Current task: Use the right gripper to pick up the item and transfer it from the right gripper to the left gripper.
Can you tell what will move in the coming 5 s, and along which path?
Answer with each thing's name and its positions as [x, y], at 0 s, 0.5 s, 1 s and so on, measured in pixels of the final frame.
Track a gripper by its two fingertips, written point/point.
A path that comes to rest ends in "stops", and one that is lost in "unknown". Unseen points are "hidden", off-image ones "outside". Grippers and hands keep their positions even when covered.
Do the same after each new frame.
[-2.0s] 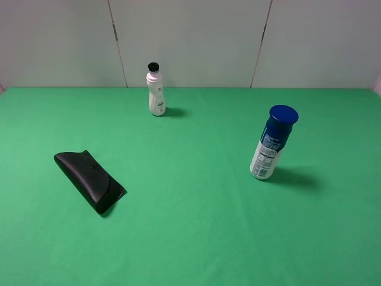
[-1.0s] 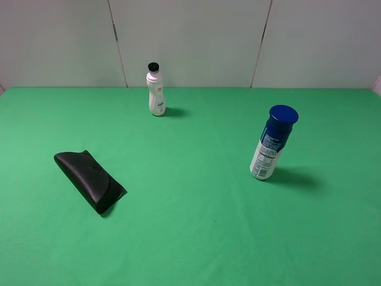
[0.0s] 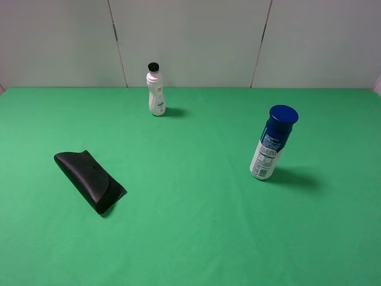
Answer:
right gripper: outside outside [321, 61]/[380, 73] [293, 71]/[351, 80] [267, 98]/[319, 105] [260, 115]/[310, 121] [253, 127]/[302, 133] [251, 135]/[299, 139] [249, 141]/[297, 144] [247, 142]/[294, 145] [259, 144]/[286, 146]

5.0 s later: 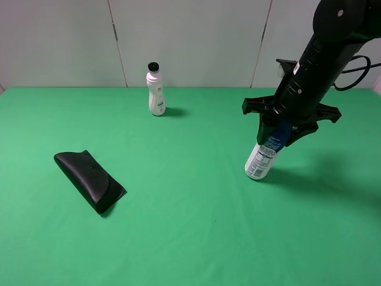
blue and white bottle: [272, 143] [272, 142] [273, 97] [238, 99] [212, 100] [208, 90] [205, 85] [204, 86] [203, 88] [202, 91] [201, 95]
left gripper: outside outside outside outside outside outside outside outside outside [35, 78]/[64, 123] [105, 70]/[107, 130]
right gripper: [259, 144]/[286, 146] [259, 144]/[286, 146] [260, 94]/[285, 101] [233, 92]/[246, 99] [207, 96]/[219, 101] [202, 85]/[214, 92] [199, 79]/[211, 87] [199, 81]/[211, 88] [198, 83]/[210, 89] [198, 86]/[209, 92] [197, 91]/[208, 96]

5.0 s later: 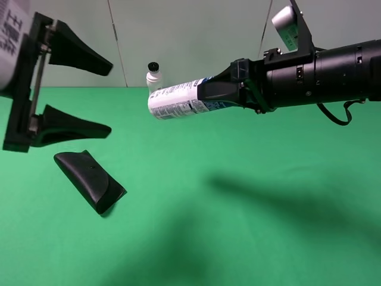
blue and white bottle: [201, 95] [197, 101] [194, 104] [192, 106] [192, 106] [193, 104] stops
left gripper: [111, 70]/[110, 131] [131, 65]/[123, 138] [157, 73]/[152, 138] [181, 80]/[179, 138] [193, 85]/[194, 137] [196, 87]/[198, 132] [198, 90]/[202, 128] [198, 91]/[203, 126] [195, 92]/[200, 126] stops
right gripper: [197, 92]/[208, 96] [193, 98]/[205, 101] [191, 101]/[202, 104] [189, 103]/[201, 106] [189, 103]/[201, 106] [190, 102]/[202, 104] [192, 100]/[203, 103] [192, 90]/[205, 94] [191, 68]/[208, 76] [232, 65]/[248, 73] [294, 72]/[305, 79]

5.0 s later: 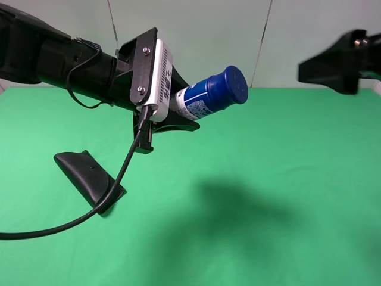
blue and white bottle: [193, 102] [193, 102] [193, 102] [193, 102] [193, 102] [193, 102] [193, 102] [193, 102] [192, 101] [179, 101] [158, 101]
left gripper: [194, 92]/[199, 126] [194, 92]/[199, 126] [194, 92]/[199, 126] [194, 92]/[199, 126] [194, 92]/[199, 126] [194, 92]/[199, 126] [194, 91]/[199, 126] [193, 91]/[199, 126] [193, 91]/[199, 125] [180, 94]/[188, 123] [160, 98]/[172, 119]

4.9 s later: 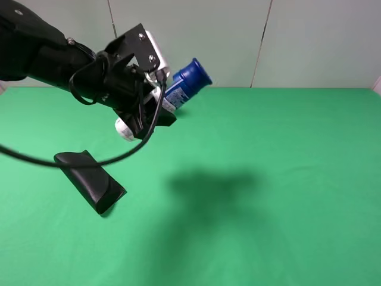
blue and white bottle: [164, 101] [141, 101] [93, 105] [50, 111] [55, 113] [60, 115] [62, 122] [63, 127] stops
left gripper: [164, 97]/[176, 120] [146, 100]/[160, 116] [101, 100]/[114, 114] [62, 101]/[72, 116] [67, 104]/[75, 118] [72, 107]/[77, 121] [75, 112]/[78, 127] [77, 110]/[78, 126] [67, 99]/[68, 114] [44, 79]/[48, 91] [22, 59]/[28, 68]

